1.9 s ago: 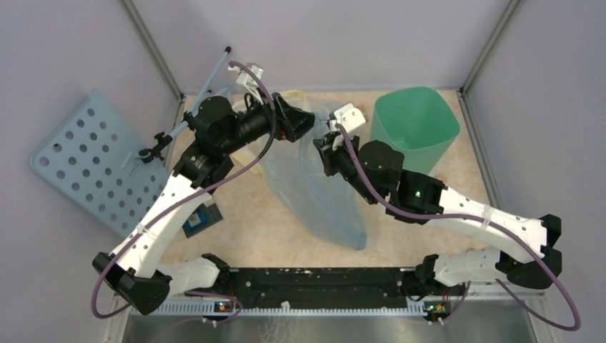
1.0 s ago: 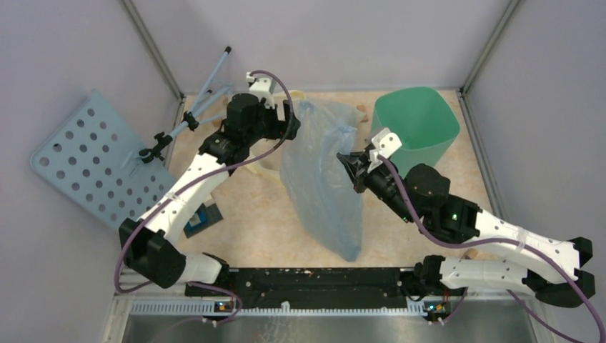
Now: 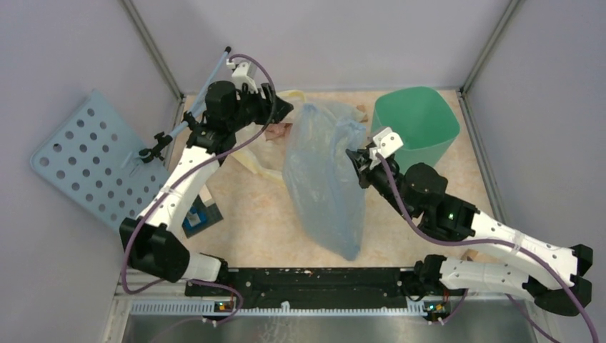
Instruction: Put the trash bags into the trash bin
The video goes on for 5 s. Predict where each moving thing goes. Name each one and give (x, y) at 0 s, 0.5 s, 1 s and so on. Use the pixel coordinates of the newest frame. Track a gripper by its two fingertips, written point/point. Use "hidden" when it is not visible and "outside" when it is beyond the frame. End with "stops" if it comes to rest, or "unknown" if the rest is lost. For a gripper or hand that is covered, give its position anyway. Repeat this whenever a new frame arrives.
translucent blue trash bag: (326, 174) (328, 177) (330, 180) (333, 172) (336, 161) (330, 111) (336, 57) (414, 52) (428, 71) (403, 65) (401, 66)
robot's left gripper: (279, 106)/(292, 106) (289, 123)/(308, 123) (309, 122)/(310, 122) (308, 120)/(308, 120) (300, 108)/(300, 108) (289, 69)/(289, 69) (286, 2)/(286, 2) (388, 22)/(388, 22) (399, 57)/(399, 57) (354, 30)/(354, 30) (351, 37)/(351, 37)
robot's right gripper: (347, 149)/(347, 149) (346, 151)/(346, 151) (349, 154)/(349, 154) (362, 152)/(363, 152) (375, 145)/(375, 145) (380, 85)/(381, 84) outside outside outside outside (431, 24)/(463, 26)

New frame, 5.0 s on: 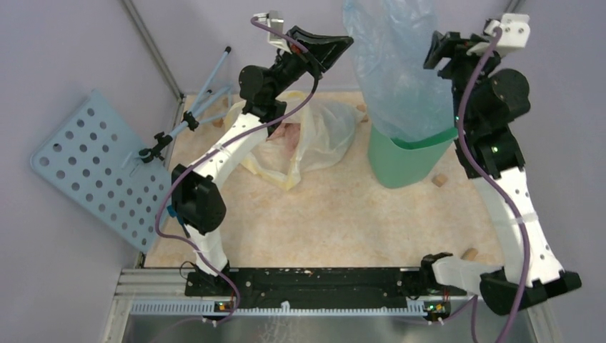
translucent blue trash bag: (401, 66) (401, 70) (398, 73) (397, 77) (396, 81) (394, 81) (404, 83) (410, 89) (415, 97) (418, 102) (418, 104)
robot's left gripper: (351, 37)/(351, 37) (358, 45)/(358, 45) (359, 57)/(359, 57) (358, 56)/(358, 56) (375, 68)/(375, 68) (370, 73)/(370, 73) (368, 79)/(368, 79) (372, 89)/(372, 89) (382, 91)/(382, 91) (394, 97)/(394, 97) (391, 102)/(391, 102)
robot's right gripper: (437, 31)/(471, 33) (463, 92)/(464, 93) (458, 99)/(459, 99) (431, 120)/(431, 120) (451, 110)/(451, 110) (436, 84)/(436, 84) (432, 122)/(432, 122) (443, 118)/(444, 118) (441, 77)/(469, 82) (460, 67)/(491, 82) (469, 53)/(481, 80)

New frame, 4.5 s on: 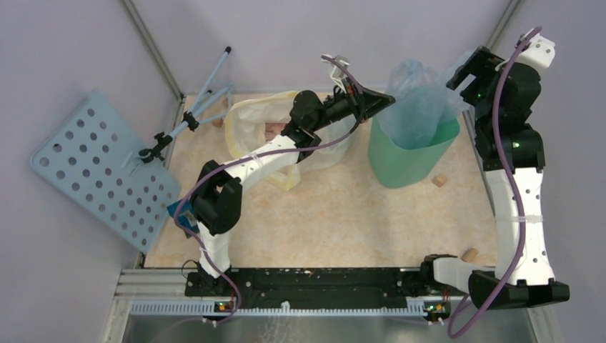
translucent blue trash bag: (419, 102) (418, 104) (417, 105) (415, 105) (415, 104) (412, 109) (413, 115) (412, 114) (409, 109) (410, 108) (411, 118)
green trash bin: (413, 135) (413, 135) (413, 135) (413, 135) (413, 135) (411, 135) (410, 135) (410, 136) (406, 138) (406, 138) (397, 142)
robot's left gripper: (394, 97)/(394, 97) (391, 103)/(391, 103) (381, 103)/(381, 103) (372, 95)/(372, 95) (360, 89)/(360, 89) (353, 84)/(353, 84) (361, 102)/(361, 102) (354, 99)/(355, 99) (314, 80)/(321, 84) (295, 80)/(307, 89) (295, 84)/(308, 92)
robot's right gripper: (460, 68)/(491, 83) (470, 53)/(482, 80) (465, 51)/(464, 79) (455, 60)/(453, 84) (461, 79)/(461, 79) (465, 125)/(468, 128) (451, 136)/(463, 151) (448, 139)/(453, 146) (441, 144)/(443, 146) (431, 140)/(443, 155) (436, 140)/(443, 149)

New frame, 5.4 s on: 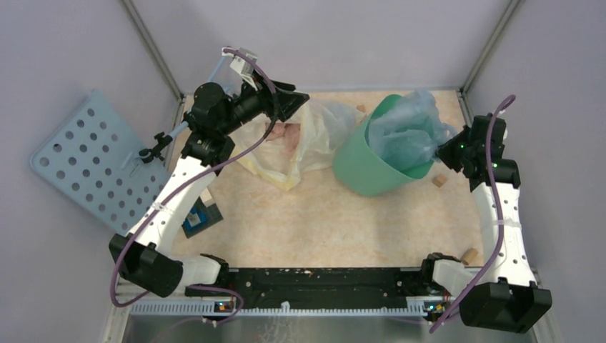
translucent blue trash bag: (409, 130) (376, 145) (339, 150) (334, 147) (334, 146) (334, 146) (332, 146) (335, 151) stops
green trash bin: (387, 147) (368, 160) (338, 172) stops
robot's left gripper: (295, 86)/(307, 94) (283, 106)/(297, 113) (266, 116)/(285, 120) (259, 107)/(280, 115) (281, 90)/(303, 103) (293, 104)/(312, 114) (292, 108)/(292, 108) (276, 117)/(276, 117) (263, 125)/(263, 125) stops
robot's right gripper: (436, 150)/(436, 150) (413, 151)/(413, 151) (374, 155)/(380, 158) (374, 139)/(399, 146) (376, 123)/(403, 125) (373, 123)/(396, 125) (377, 125)/(385, 125) (396, 122)/(397, 122) (423, 137)/(438, 140) (434, 120)/(455, 129) (404, 109)/(421, 126)

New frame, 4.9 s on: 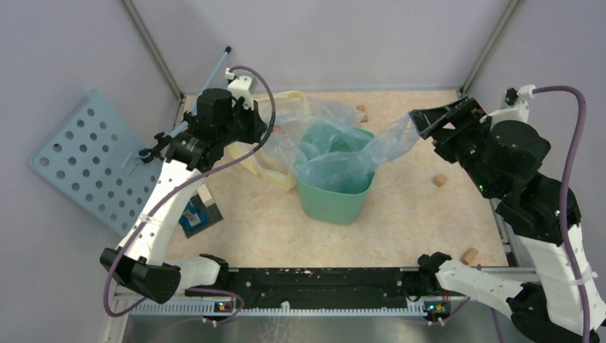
robot's left gripper: (266, 127)/(266, 127) (266, 125)/(266, 125) (266, 125)/(266, 125) (266, 126)/(266, 126) (261, 136)/(261, 136) (256, 154)/(256, 154) (262, 156)/(262, 156) (262, 149)/(262, 149) (247, 138)/(266, 139) (241, 144)/(266, 145) (271, 173)/(282, 170)
robot's right gripper: (412, 111)/(430, 127) (390, 110)/(402, 129) (403, 111)/(414, 131) (402, 111)/(408, 122) (410, 133)/(411, 133) (423, 169)/(423, 169) (411, 193)/(413, 194) (412, 174)/(427, 177) (408, 159)/(430, 157) (389, 151)/(415, 143) (361, 145)/(378, 133)

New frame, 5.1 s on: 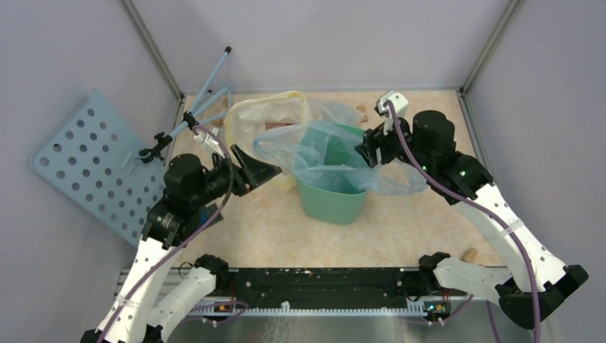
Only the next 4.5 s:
translucent blue trash bag: (337, 161) (338, 161) (340, 157) (341, 161) (340, 166) (335, 170) stops
green trash bin: (335, 172) (335, 172) (337, 172) (339, 175) (338, 179) (334, 185) stops
robot's left gripper: (270, 175)/(280, 168) (286, 185)/(295, 172) (299, 185)/(310, 171) (300, 168)/(304, 162) (307, 148)/(312, 143) (305, 130)/(313, 125) (285, 132)/(297, 127) (308, 146)/(318, 141) (304, 154)/(319, 148) (308, 155)/(318, 151)
robot's right gripper: (356, 146)/(374, 133) (349, 143)/(367, 126) (350, 142)/(369, 127) (357, 147)/(371, 138) (358, 170)/(378, 164) (363, 170)/(387, 165) (357, 154)/(376, 149) (354, 156)/(363, 153) (355, 153)/(366, 149) (357, 152)/(363, 149)

